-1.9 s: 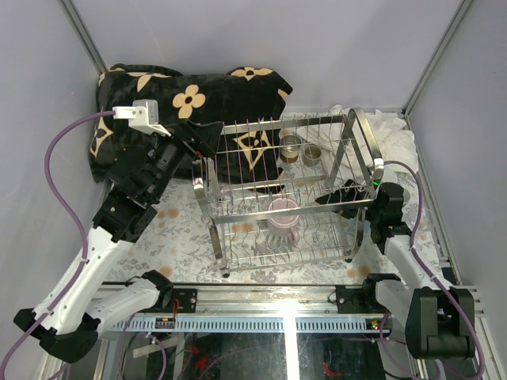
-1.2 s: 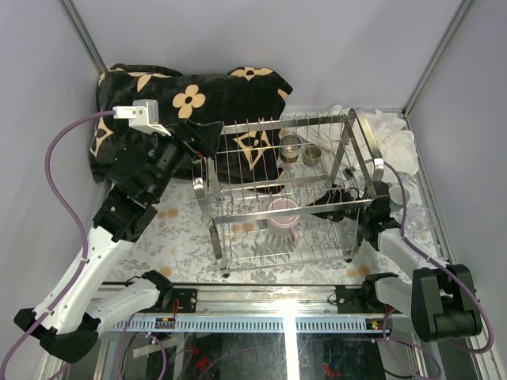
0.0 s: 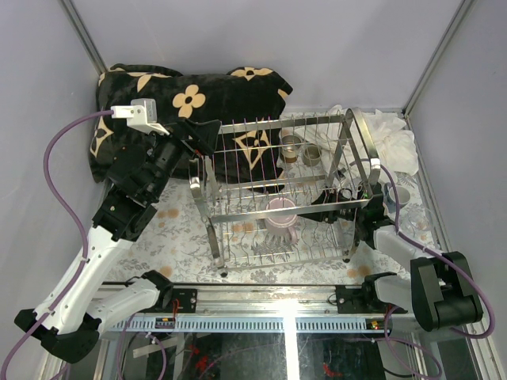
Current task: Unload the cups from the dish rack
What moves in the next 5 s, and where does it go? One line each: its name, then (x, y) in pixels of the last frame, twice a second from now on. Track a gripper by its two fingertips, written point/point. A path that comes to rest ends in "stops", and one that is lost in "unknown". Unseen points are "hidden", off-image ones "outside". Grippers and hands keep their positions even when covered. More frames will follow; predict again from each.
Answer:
left gripper: (220, 120)/(218, 124) (212, 128)/(209, 132) (190, 132)/(191, 137) (170, 150)/(173, 155) (183, 171)/(187, 179) (196, 187)/(200, 195) (220, 195)/(219, 199) (233, 203)/(232, 207) (243, 207)/(242, 211) (254, 208)/(253, 213) (260, 209)/(259, 215)

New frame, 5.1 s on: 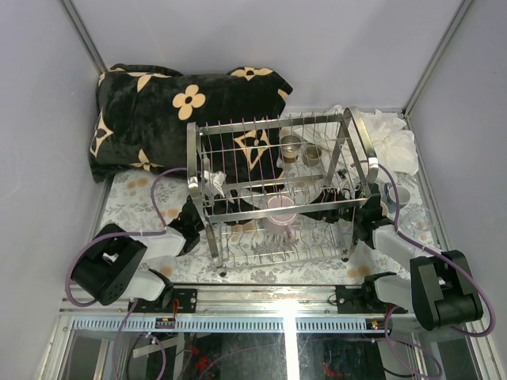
pink mug: (281, 217) (282, 215) (280, 215) (277, 213) (276, 212) (276, 212) (276, 212) (280, 209) (282, 207) (282, 206) (281, 203)
left gripper: (261, 209)/(260, 215) (265, 208)/(263, 214) (261, 207)/(261, 214) (259, 207)/(258, 212) (258, 207)/(257, 212) (254, 206)/(254, 211) (256, 212)/(255, 216) (263, 212)/(263, 216) (269, 211)/(268, 216) stops
right gripper: (300, 210)/(300, 214) (301, 210)/(301, 214) (299, 207)/(299, 211) (296, 207)/(296, 211) (295, 207)/(295, 211) (295, 207)/(295, 211) (295, 207)/(295, 211) (295, 207)/(295, 211) (296, 207)/(296, 211) (297, 205)/(299, 210) (298, 200)/(303, 207)

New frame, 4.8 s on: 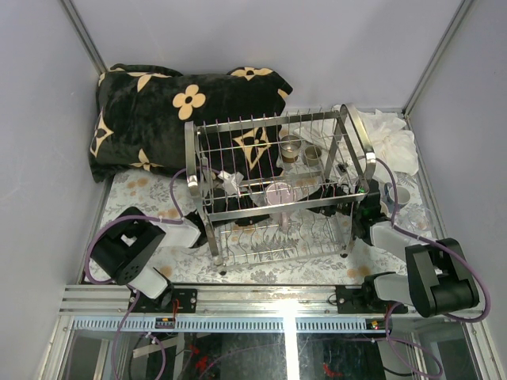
metal dish rack: (279, 189) (280, 189) (279, 192) (279, 195) (279, 196) (279, 196) (278, 197) (277, 198) (277, 199) (275, 202) (274, 203)
pink mug: (281, 203) (281, 203) (285, 198) (289, 193) (292, 190) (294, 189) (294, 189) (293, 190) (295, 190) (298, 192) (299, 192)
left gripper: (270, 212)/(269, 217) (273, 215)/(274, 220) (281, 211)/(282, 217) (288, 207)/(289, 213) (295, 206)/(296, 211) (298, 205)/(298, 210) (296, 205)/(296, 209) (293, 205)/(293, 209) (293, 204)/(293, 209) (291, 206)/(292, 210) (288, 209)/(289, 213)
right gripper: (298, 200)/(303, 207) (299, 199)/(303, 205) (299, 200)/(303, 206) (300, 202)/(303, 208) (300, 204)/(303, 209) (299, 205)/(302, 210) (299, 206)/(302, 211) (299, 206)/(302, 211) (302, 205)/(305, 210) (306, 205)/(308, 210) (307, 206)/(309, 211)

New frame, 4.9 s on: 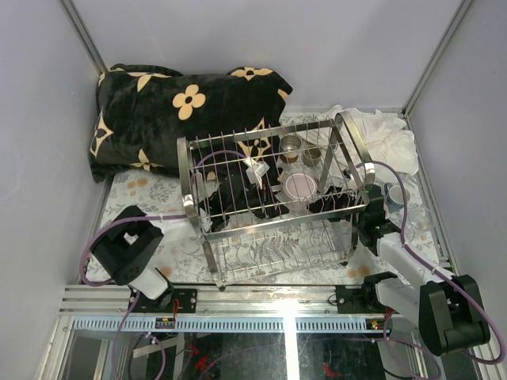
metal dish rack: (274, 203) (273, 203) (273, 203) (271, 205) (267, 206) (264, 207) (262, 207) (261, 206) (261, 205) stops
pink mug: (299, 192) (299, 192) (298, 192) (297, 194) (294, 195) (291, 195) stops
left gripper: (288, 208)/(289, 212) (286, 211)/(287, 215) (285, 212)/(285, 216) (284, 212)/(285, 216) (281, 212)/(282, 215) (275, 209)/(276, 214) (263, 206)/(262, 213) (258, 207)/(256, 211) (247, 211)/(246, 215) (234, 208)/(233, 212) (230, 202)/(229, 206)
right gripper: (307, 206)/(309, 211) (308, 208)/(310, 213) (307, 208)/(309, 213) (305, 206)/(308, 212) (303, 208)/(305, 212) (299, 208)/(302, 212) (297, 208)/(300, 212) stops

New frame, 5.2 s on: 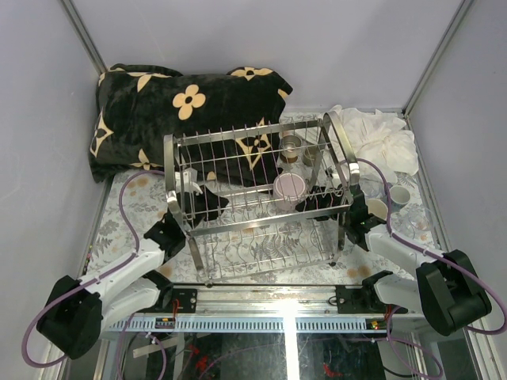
pink mug: (289, 192) (291, 190) (292, 190) (293, 187) (294, 185) (294, 185) (293, 187) (293, 190) (295, 189) (297, 188) (299, 188)
right gripper: (295, 207)/(298, 211) (295, 207)/(299, 212) (295, 206)/(299, 212) (298, 204)/(302, 211) (300, 203)/(304, 211) (300, 203)/(304, 212) (299, 207)/(301, 213) (300, 211)/(300, 215) (303, 210)/(303, 215) (306, 208)/(307, 215) (309, 206)/(310, 216)

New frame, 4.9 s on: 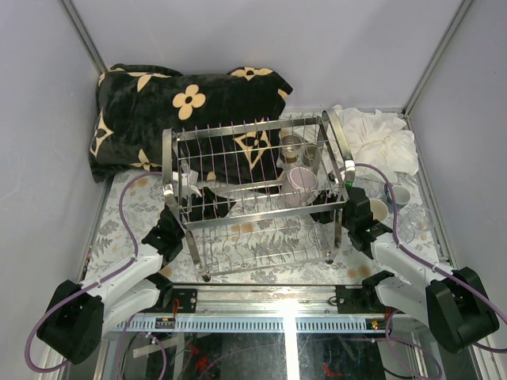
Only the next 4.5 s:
metal dish rack: (257, 196) (253, 199) (252, 201) (253, 202) (254, 205) (254, 205) (255, 206) (257, 210) stops
pink mug: (299, 188) (296, 189) (292, 189) (292, 190) (280, 197) (279, 198) (280, 200) (283, 207) stops
right gripper: (309, 206)/(310, 215) (307, 205)/(309, 217) (303, 202)/(307, 214) (306, 200)/(309, 212) (296, 206)/(299, 212) (295, 205)/(298, 211) (295, 208)/(298, 215) (297, 217)/(299, 221) stops

